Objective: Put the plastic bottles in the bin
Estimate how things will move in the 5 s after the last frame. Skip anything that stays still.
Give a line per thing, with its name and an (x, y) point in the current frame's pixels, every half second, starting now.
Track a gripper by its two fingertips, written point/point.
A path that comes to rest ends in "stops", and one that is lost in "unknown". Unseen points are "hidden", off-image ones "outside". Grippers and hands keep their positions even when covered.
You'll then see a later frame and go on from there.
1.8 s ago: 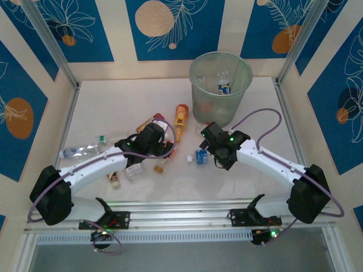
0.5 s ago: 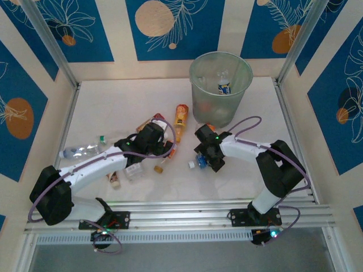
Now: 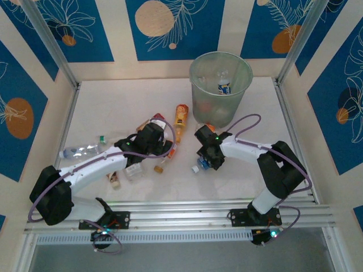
clear bottle with blue label and white cap: (206, 160) (203, 138) (212, 86) (217, 74) (220, 74) (219, 83) (219, 88) (218, 96) hidden hidden hidden
robot's left gripper: (148, 136)/(166, 143) (144, 133)/(163, 139) (143, 132)/(163, 137) (142, 132)/(162, 137) (141, 132)/(162, 137) (141, 132)/(162, 137) (141, 132)/(162, 137) (141, 132)/(162, 137) (140, 132)/(162, 137) (147, 134)/(167, 140) (155, 147)/(170, 153)
robot's right gripper: (204, 155)/(214, 163) (200, 132)/(213, 138) (203, 73)/(219, 74) (213, 48)/(228, 47) (213, 62)/(226, 60) (212, 78)/(224, 75) (212, 84)/(226, 82) (212, 85)/(227, 82) (214, 86)/(224, 84) (209, 75)/(231, 71) (208, 90)/(233, 86)

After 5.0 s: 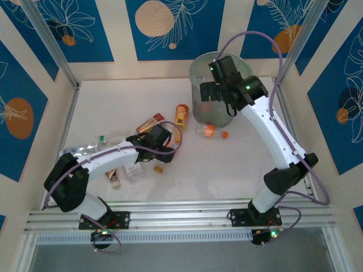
clear bottle with orange label and yellow cap: (167, 154) (168, 155) (168, 155) (179, 130) (209, 82) (212, 77) (211, 78) (210, 80) stops
robot's left gripper: (156, 147)/(170, 153) (161, 152)/(173, 158) (164, 154)/(173, 158) (171, 135)/(181, 140) (203, 75)/(214, 82) (216, 54)/(227, 61) (216, 55)/(227, 63) (215, 55)/(227, 63) (194, 39)/(213, 47) (152, 40)/(179, 45) (122, 88)/(148, 89)
robot's right gripper: (208, 90)/(233, 87) (211, 93)/(237, 92) (212, 94)/(237, 94) (221, 94)/(247, 96) (236, 96)/(263, 103) (232, 100)/(258, 106) (226, 101)/(251, 106) (224, 100)/(249, 105) (223, 106)/(248, 111) (207, 134)/(229, 131) (199, 135)/(217, 127)

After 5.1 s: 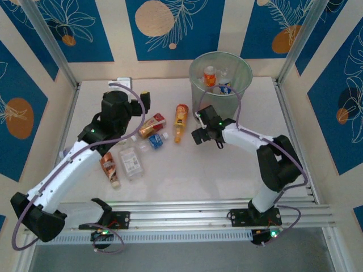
clear bottle with orange label and orange cap: hidden hidden hidden (207, 143) (204, 143) (205, 91) (214, 64) (225, 76) (227, 81) (226, 84) hidden
robot's left gripper: (118, 92)/(143, 92) (113, 100)/(138, 100) (110, 101)/(135, 100) (108, 102)/(133, 100) (107, 102)/(132, 100) stops
robot's right gripper: (199, 136)/(216, 127) (197, 131)/(213, 121) (196, 137)/(210, 128) (197, 144)/(208, 136) (194, 141)/(202, 135) (193, 80)/(204, 74) (204, 48)/(215, 45) (218, 65)/(228, 63) (223, 71)/(233, 70) (223, 74)/(237, 72) (217, 68)/(232, 66)

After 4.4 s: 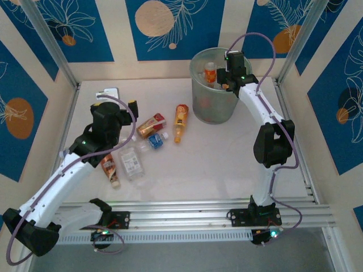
clear bottle with orange label and yellow cap: (210, 76) (211, 76) (211, 76) (211, 76) hidden hidden (207, 90) (207, 97) stops
translucent green bin: (219, 85) (219, 85) (219, 85) (219, 85) (220, 85) (223, 89) (217, 96) (215, 104) (214, 106) stops
robot's left gripper: (104, 104)/(129, 102) (104, 104)/(129, 102) (115, 104)/(139, 104) (119, 104)/(142, 104) (119, 104)/(142, 104) (118, 103)/(142, 103) (120, 102)/(143, 102) (119, 103)/(142, 102) (123, 106)/(145, 106) (147, 122)/(163, 123) (164, 127)/(177, 131)
robot's right gripper: (222, 74)/(237, 72) (220, 70)/(235, 69) (205, 70)/(218, 67) (197, 76)/(207, 73) (193, 85)/(200, 82) (197, 84)/(199, 83) (189, 94)/(191, 93) (187, 106)/(189, 104) (181, 112)/(193, 106) (183, 99)/(205, 89) (208, 92)/(234, 87)

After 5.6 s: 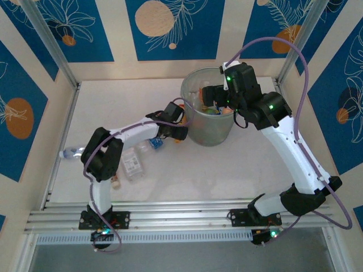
tall orange juice bottle: (180, 122) (181, 122) (180, 121) (177, 116) (163, 103) (157, 90) (172, 84) (184, 85) (189, 83) (200, 76) (211, 69)
robot's left gripper: (170, 129)/(183, 134) (173, 128)/(185, 132) (173, 128)/(183, 131) (171, 126)/(179, 129) (158, 116)/(167, 118) (147, 100)/(157, 102) (169, 95)/(177, 100) (178, 96)/(186, 102) (179, 93)/(190, 103) (165, 82)/(184, 97) (140, 87)/(164, 94)
robot's right gripper: (208, 91)/(234, 87) (208, 91)/(234, 87) (209, 90)/(235, 86) (208, 91)/(234, 87) (208, 90)/(234, 86) (200, 83)/(223, 83) (182, 71)/(201, 72) (178, 67)/(197, 68) (184, 67)/(193, 67) (200, 50)/(212, 48) (209, 49)/(222, 47)

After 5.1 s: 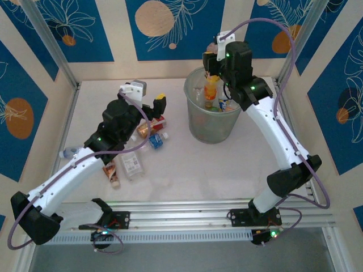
tall orange juice bottle: (213, 68) (216, 80) (222, 91) (225, 98) (226, 102) (226, 105) (226, 107) stops
robot's left gripper: (137, 88)/(161, 94) (132, 92)/(156, 96) (131, 92)/(155, 96) (131, 92)/(155, 96) (131, 92)/(155, 96) (132, 92)/(156, 96) (132, 92)/(156, 96) (132, 93)/(156, 96) (133, 93)/(157, 97) (131, 98)/(155, 101) (101, 128)/(125, 125)
robot's right gripper: (209, 53)/(221, 51) (212, 66)/(223, 65) (216, 76)/(227, 74) (219, 88)/(230, 87) (221, 91)/(232, 90) (219, 92)/(235, 91) (220, 81)/(238, 79) (221, 84)/(229, 82) (225, 95)/(230, 95) (225, 91)/(235, 90) (218, 82)/(243, 80)

